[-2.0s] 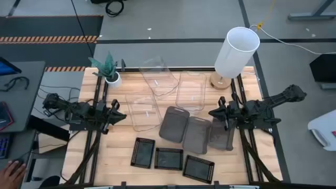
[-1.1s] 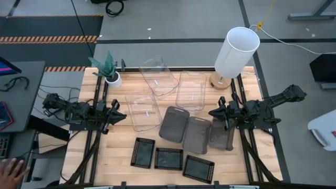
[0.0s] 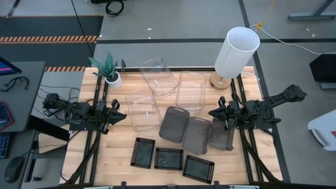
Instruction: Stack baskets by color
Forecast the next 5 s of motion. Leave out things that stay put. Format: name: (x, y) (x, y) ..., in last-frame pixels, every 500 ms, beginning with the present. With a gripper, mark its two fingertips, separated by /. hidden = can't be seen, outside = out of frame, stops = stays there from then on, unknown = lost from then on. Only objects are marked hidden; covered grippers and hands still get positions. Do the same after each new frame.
robot's right gripper: (208, 113)/(208, 113) (208, 113)/(208, 113) (208, 113)/(208, 113) (208, 113)/(208, 113) (208, 113)/(208, 113) (209, 112)/(209, 112) (205, 110)/(205, 109) (196, 101)/(197, 100) (184, 100)/(184, 99) (176, 101)/(177, 97) (169, 95)/(169, 91)

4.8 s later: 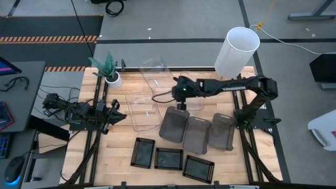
robot's right gripper: (172, 97)/(172, 92) (169, 94)/(169, 89) (171, 91)/(170, 86) (165, 89)/(165, 83) (164, 95)/(163, 88) (164, 95)/(163, 88) (167, 96)/(166, 90) (167, 95)/(166, 89) (165, 93)/(164, 88) (164, 95)/(163, 90) (165, 96)/(164, 92)

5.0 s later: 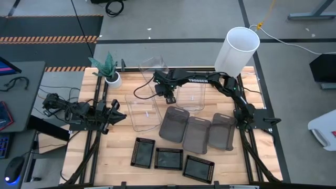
clear plastic basket: (158, 77) (158, 77) (162, 75) (161, 69) (166, 60) (179, 60) (187, 66) (192, 75) (197, 83) (197, 84) (197, 86)
robot's right gripper: (165, 96)/(164, 92) (165, 95)/(165, 94) (165, 94)/(165, 94) (166, 90)/(166, 90) (167, 84)/(167, 84) (175, 85)/(175, 85) (177, 94)/(177, 94) (185, 97)/(185, 97) (190, 105)/(190, 105) stops

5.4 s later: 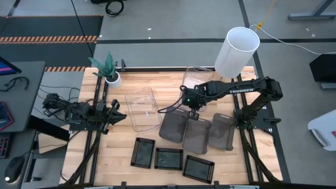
robot's right gripper: (190, 107)/(190, 106) (189, 107)/(190, 105) (187, 107)/(189, 103) (167, 110)/(168, 105) (162, 121)/(162, 116) (163, 138)/(164, 133) (165, 142)/(166, 137) (165, 143)/(166, 138) (166, 144)/(167, 139) (168, 142)/(169, 140) (169, 141)/(169, 141)

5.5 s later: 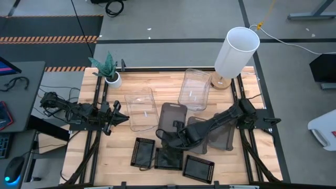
gray translucent basket: (172, 122) (180, 126) (189, 130) (197, 134) (196, 135) stops
robot's right gripper: (169, 141)/(169, 141) (188, 147)/(188, 146) (192, 152)/(192, 151) (192, 153)/(192, 153) (191, 155)/(191, 154) (191, 155)/(192, 151) (208, 150)/(209, 147) (217, 144)/(217, 144) (220, 148)/(220, 147) (216, 151)/(217, 148) (216, 151)/(217, 146)

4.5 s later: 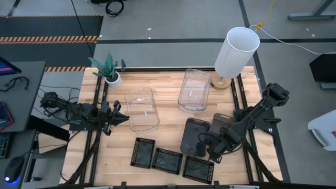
gray translucent basket: (222, 132) (222, 132) (222, 132) (223, 131) (224, 130) (221, 130) (209, 131) (199, 132) (197, 130) (199, 131) (200, 132)
robot's right gripper: (216, 151)/(217, 148) (216, 151)/(217, 146) (216, 151)/(217, 146) (217, 149)/(217, 148) (219, 147)/(219, 147) (212, 150)/(212, 150) (201, 151)/(201, 151) (192, 155)/(192, 155) (191, 152)/(191, 152) (192, 152)/(192, 152) (194, 154)/(194, 152)

